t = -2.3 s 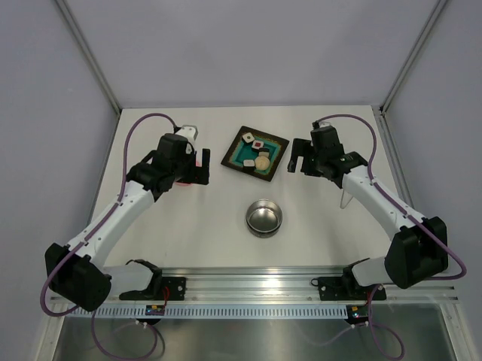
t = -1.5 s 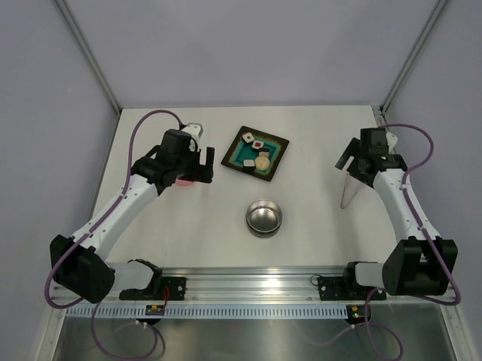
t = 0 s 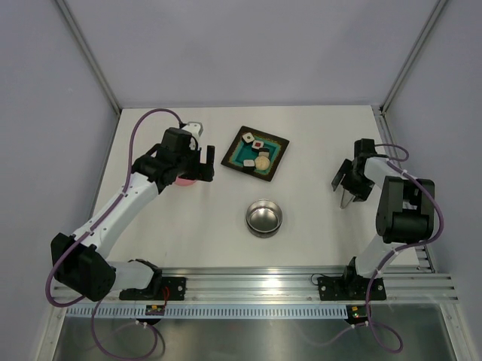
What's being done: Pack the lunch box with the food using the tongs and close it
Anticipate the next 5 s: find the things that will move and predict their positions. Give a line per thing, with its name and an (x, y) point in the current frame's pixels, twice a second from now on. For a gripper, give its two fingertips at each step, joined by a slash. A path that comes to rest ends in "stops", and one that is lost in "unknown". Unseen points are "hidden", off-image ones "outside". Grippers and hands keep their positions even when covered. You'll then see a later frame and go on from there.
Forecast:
metal tongs with pink tips: (350, 190) (345, 187) (333, 183) (320, 180) (318, 179) (314, 180) (312, 175) (305, 168) (290, 172) (281, 174) (277, 173)
robot's right gripper: (336, 190)/(354, 200) (336, 187)/(354, 195) (321, 184)/(336, 186) (311, 183)/(330, 185) (310, 181)/(326, 182) (311, 182)/(319, 182) (309, 180)/(315, 180) (304, 173)/(309, 173) (285, 173)/(290, 172) (281, 179)/(286, 178) (275, 178)/(282, 177)

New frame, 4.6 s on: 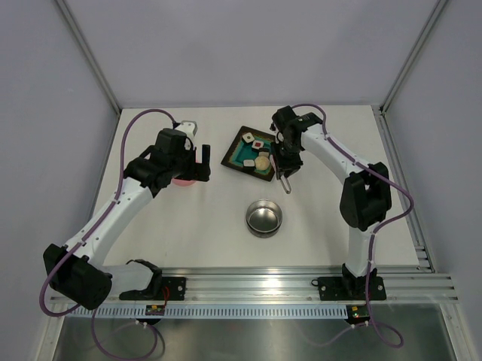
metal tongs with pink tips: (280, 174) (276, 173) (273, 172) (271, 172) (270, 173) (271, 175) (276, 185) (280, 212) (277, 226) (274, 232) (272, 225)
round beige bun: (262, 163) (262, 163) (262, 163) (262, 163) (262, 163) (262, 161) (264, 167) (263, 190) (260, 207) (261, 218) (264, 222)
robot's right gripper: (278, 178)/(285, 177) (274, 177)/(282, 176) (270, 176)/(279, 175) (269, 178)/(280, 176) (268, 181)/(280, 179) (273, 180)/(273, 180) (276, 181)/(276, 181) (280, 213)/(280, 213) (280, 232)/(280, 232) (271, 236)/(279, 233) (269, 231)/(277, 227)

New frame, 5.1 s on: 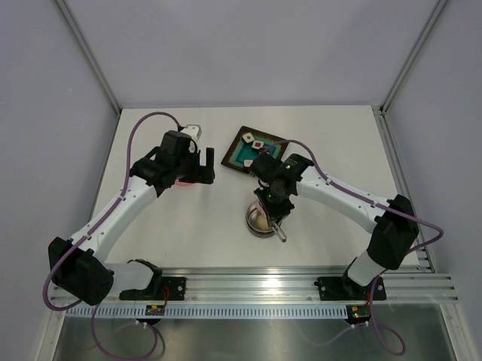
metal tongs with pink tips: (271, 222) (297, 191) (307, 181) (307, 180) (305, 181) (303, 181) (298, 179) (283, 170) (274, 167) (269, 165) (267, 163)
round steel lunch box: (264, 218) (264, 218) (264, 218) (263, 218) (260, 205) (259, 197) (256, 198) stops
round beige bun: (265, 222) (265, 222) (265, 222) (266, 221) (263, 209) (260, 200) (257, 202) stops
robot's left gripper: (189, 173)/(214, 176) (222, 198)/(234, 200) (240, 210)/(248, 210) (248, 214)/(250, 214) (245, 200)/(245, 200) (241, 191)/(242, 191) (236, 190)/(245, 191) (216, 167)/(231, 167) (198, 168)/(213, 166) (197, 170)/(213, 168) (196, 171)/(211, 169)
robot's right gripper: (271, 224)/(274, 223) (297, 191)/(297, 191) (309, 181)/(309, 181) (307, 181)/(307, 181) (306, 181)/(306, 181) (305, 183)/(305, 183) (302, 183)/(302, 183) (282, 173)/(286, 173) (271, 172)/(280, 172) (266, 169)/(276, 169) (265, 167)/(276, 167)

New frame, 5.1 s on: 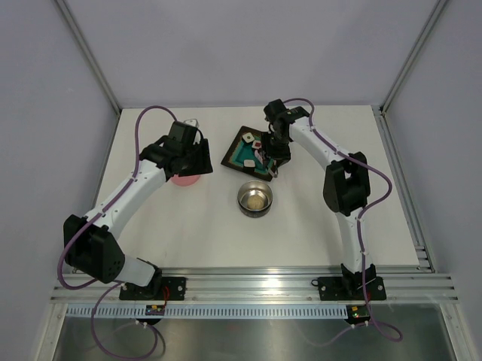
metal tongs with pink tips: (267, 163) (266, 162) (271, 161) (276, 164) (270, 186) (264, 198) (260, 200) (257, 196) (258, 205) stops
beige-topped sushi piece: (264, 153) (264, 153) (266, 153) (269, 156) (262, 178) (256, 190) (252, 192) (251, 190) (252, 190) (252, 190) hidden
robot's right gripper: (265, 167)/(276, 167) (264, 167)/(274, 167) (266, 167)/(274, 168) (276, 166)/(284, 166) (266, 194)/(275, 193) (264, 201)/(273, 199) (258, 205)/(270, 202) (254, 201)/(266, 198) (254, 195)/(265, 192) (257, 208)/(276, 204) (254, 213)/(270, 209)

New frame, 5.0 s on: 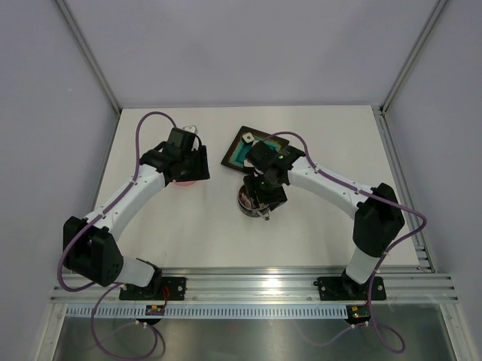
robot's right gripper: (254, 213)/(270, 209) (254, 214)/(267, 212) (257, 214)/(265, 212) (260, 210)/(267, 208) (261, 208)/(268, 206) (260, 207)/(269, 205) (260, 202)/(268, 201) (262, 201)/(270, 199) (261, 200)/(269, 198) (258, 194)/(266, 192) (257, 194)/(267, 192)

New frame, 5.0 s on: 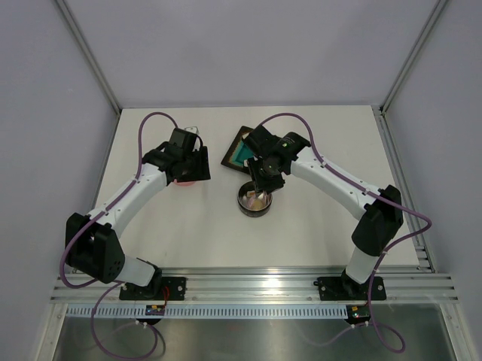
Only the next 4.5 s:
metal tongs with pink tips: (259, 197) (259, 197) (260, 195) (260, 193) (265, 179) (302, 171) (311, 194) stops
robot's right gripper: (257, 194)/(267, 192) (259, 194)/(266, 192) (259, 190)/(267, 188) (260, 189)/(267, 187) (262, 173)/(269, 171) (310, 168)/(316, 168) (308, 187)/(317, 189) (301, 196)/(319, 202) (300, 195)/(320, 203) (304, 196)/(320, 204)

